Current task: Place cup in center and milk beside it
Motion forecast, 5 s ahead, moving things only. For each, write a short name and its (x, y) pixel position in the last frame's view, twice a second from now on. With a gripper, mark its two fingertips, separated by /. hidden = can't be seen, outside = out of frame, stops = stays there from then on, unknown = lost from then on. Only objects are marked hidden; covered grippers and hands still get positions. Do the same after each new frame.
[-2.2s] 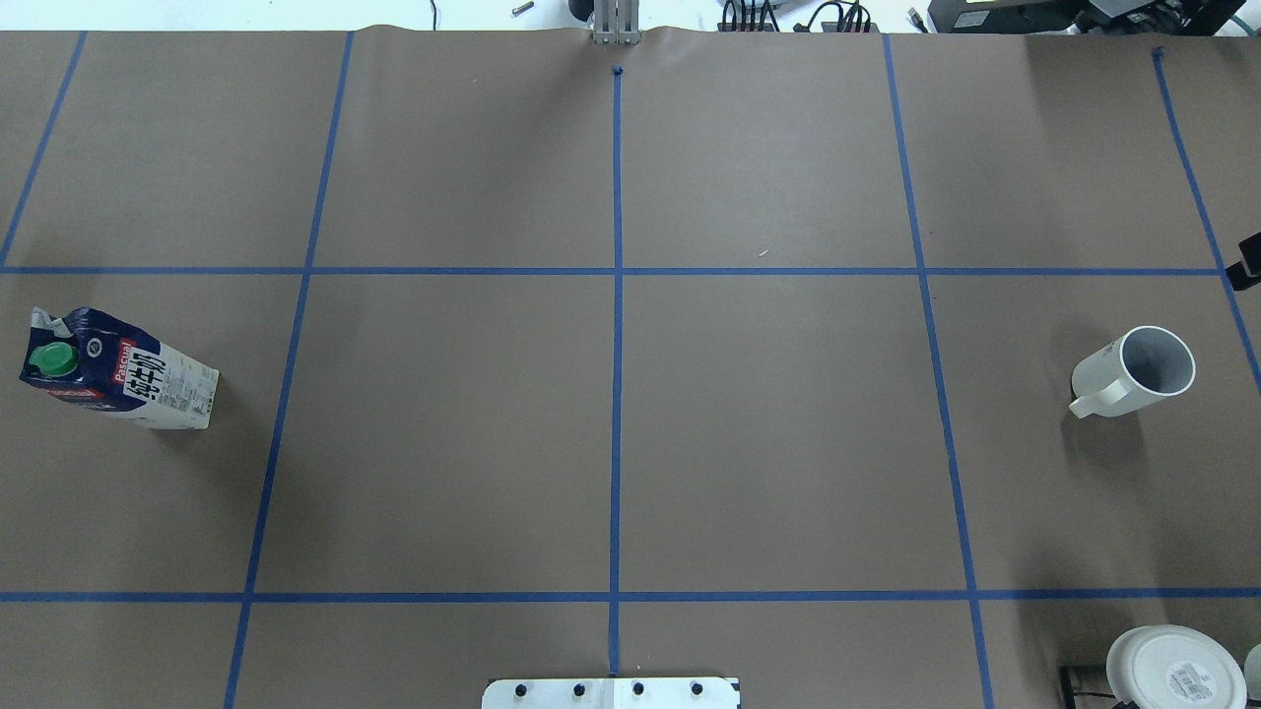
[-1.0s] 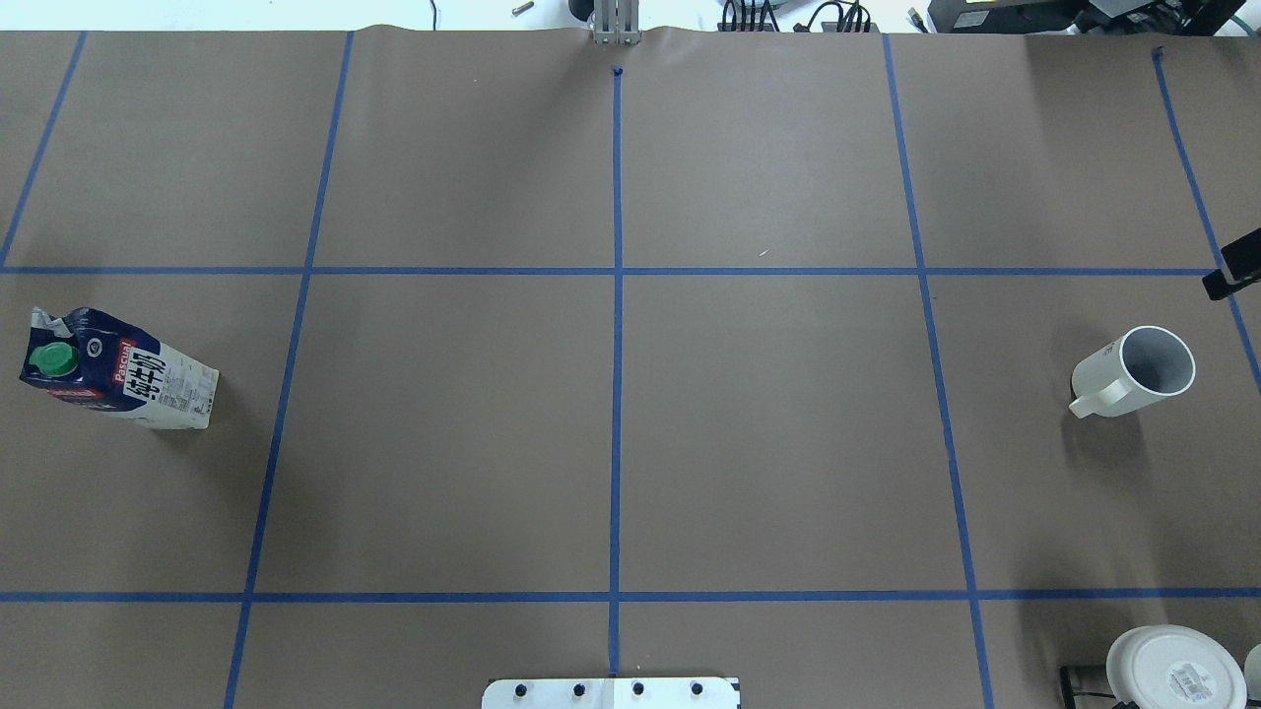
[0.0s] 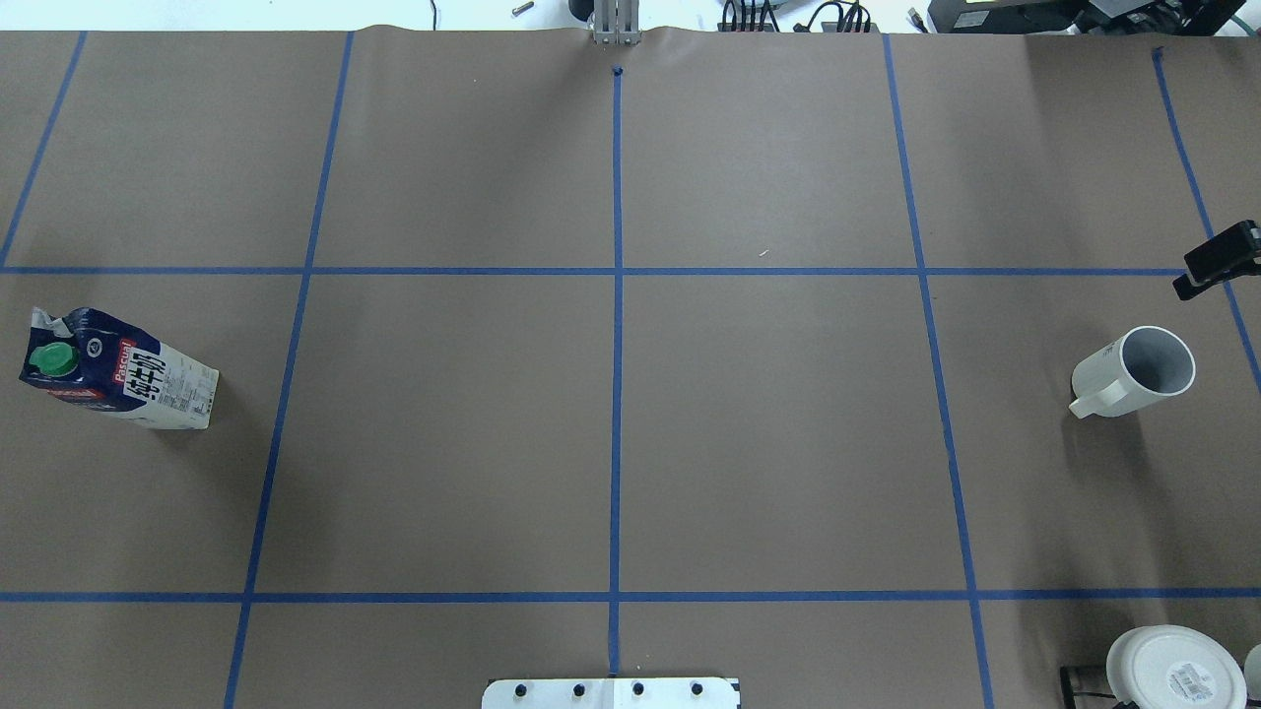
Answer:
white mug: (1133, 372) (1133, 372) (1133, 372) (1133, 372) (1133, 372) (1110, 356) (968, 321) (720, 277) (615, 254) (613, 263) (615, 268)
robot's right gripper: (1186, 291)/outside (1158, 311)/(1235, 299) (1169, 344)/(1245, 330) (1162, 368)/(1236, 354) (1147, 370)/(1213, 357) (1161, 361)/(1170, 359) (1066, 300)/(1070, 300) (771, 269)/(775, 269) (656, 245)/(660, 245) (646, 256)/(654, 255) (610, 227)/(675, 225)

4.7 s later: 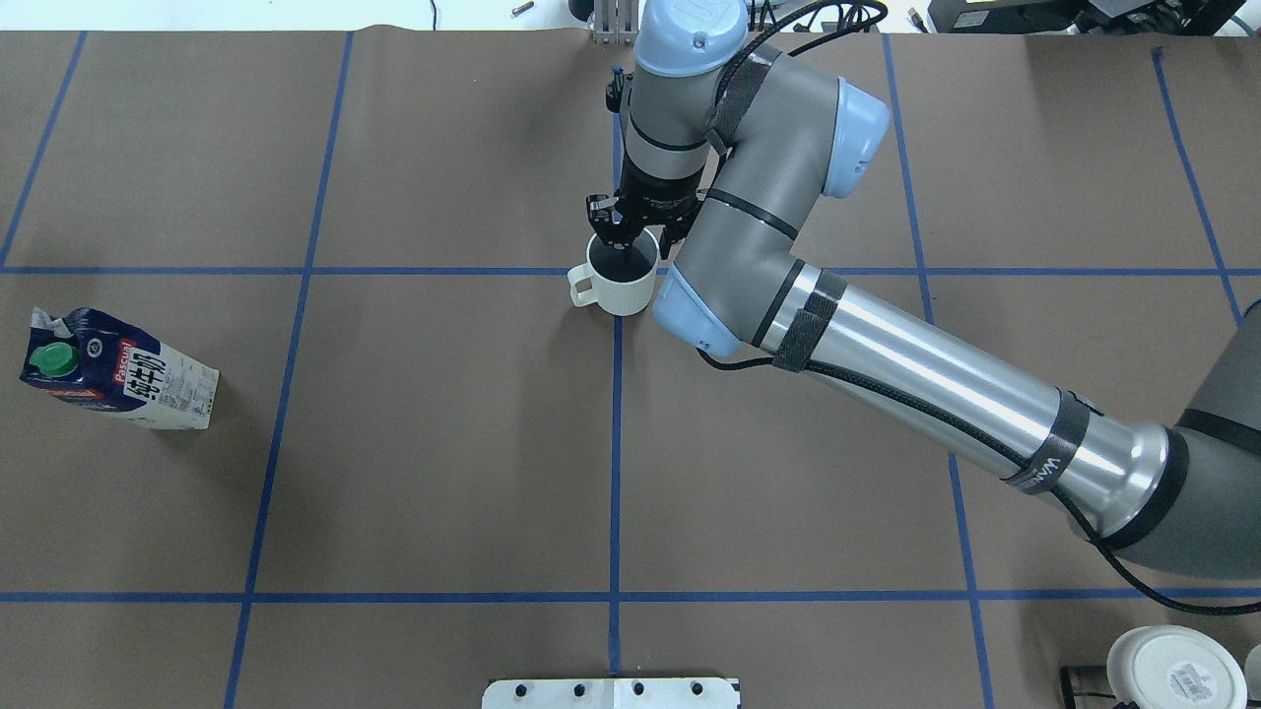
blue and white milk carton: (120, 368) (120, 368) (120, 368) (120, 368) (120, 368) (120, 368) (120, 368) (126, 359) (211, 301) (397, 220) (525, 197)
robot's left gripper: outside outside outside/(70, 308) (10, 344)/(107, 346) (19, 349)/(112, 356) (41, 344)/(129, 348) (57, 348)/(132, 352) (76, 347)/(122, 350) (154, 266)/(201, 268) (381, 181)/(425, 182) (509, 166)/(548, 166)
robot's right gripper: (632, 254)/(661, 252) (623, 209)/(698, 210) (760, 234)/(833, 237) (813, 255)/(886, 258) (823, 261)/(896, 264) (824, 262)/(898, 264) (830, 265)/(904, 268) (840, 261)/(914, 263) (914, 269)/(989, 271) (999, 296)/(1076, 293) (1047, 312)/(1127, 307)

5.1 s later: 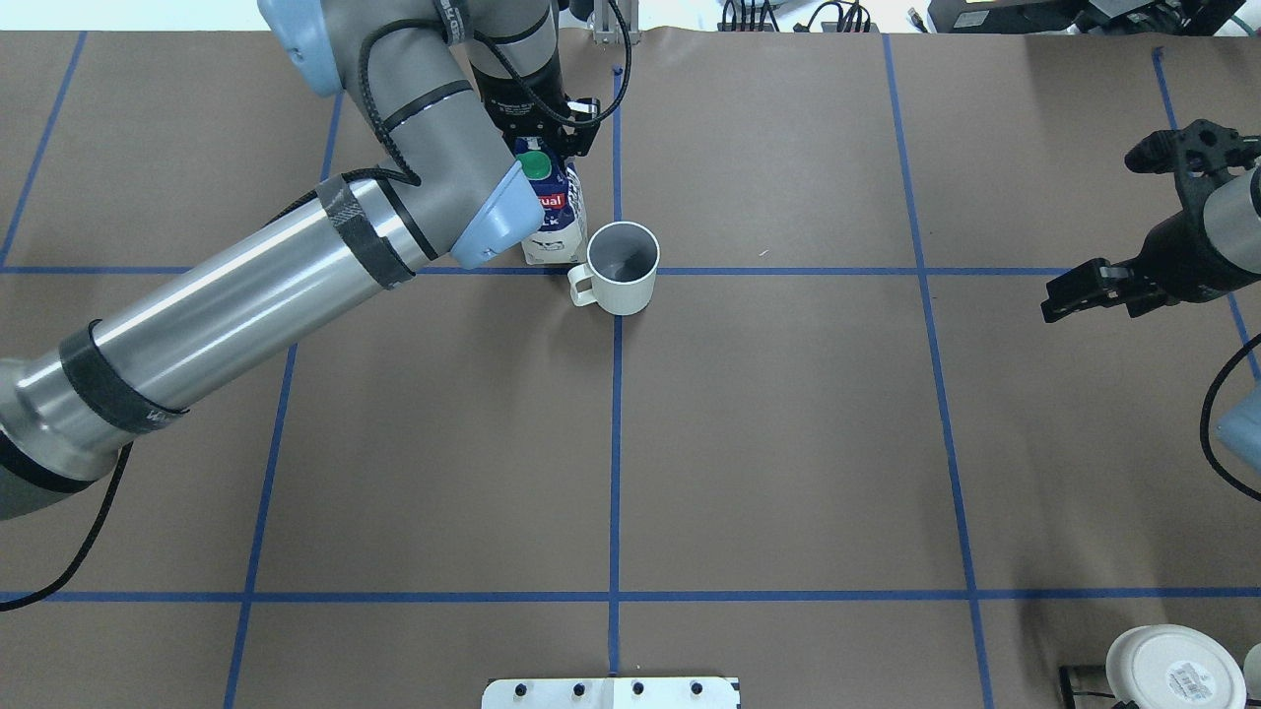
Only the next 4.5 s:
robot's left gripper: (517, 169)/(556, 169) (498, 154)/(577, 153) (290, 143)/(378, 136) outside/(73, 256) outside outside/(36, 271) (20, 298)/(117, 302) (27, 303)/(125, 308) stops
robot's right gripper: (1048, 312)/(1128, 307) (1048, 312)/(1128, 306) (1049, 306)/(1129, 301) (1064, 295)/(1145, 290) (1137, 288)/(1223, 287) (1173, 296)/outside (1172, 301)/(1259, 294) (1169, 300)/(1258, 293) (1165, 307)/(1251, 300) (1156, 317)/(1238, 313)

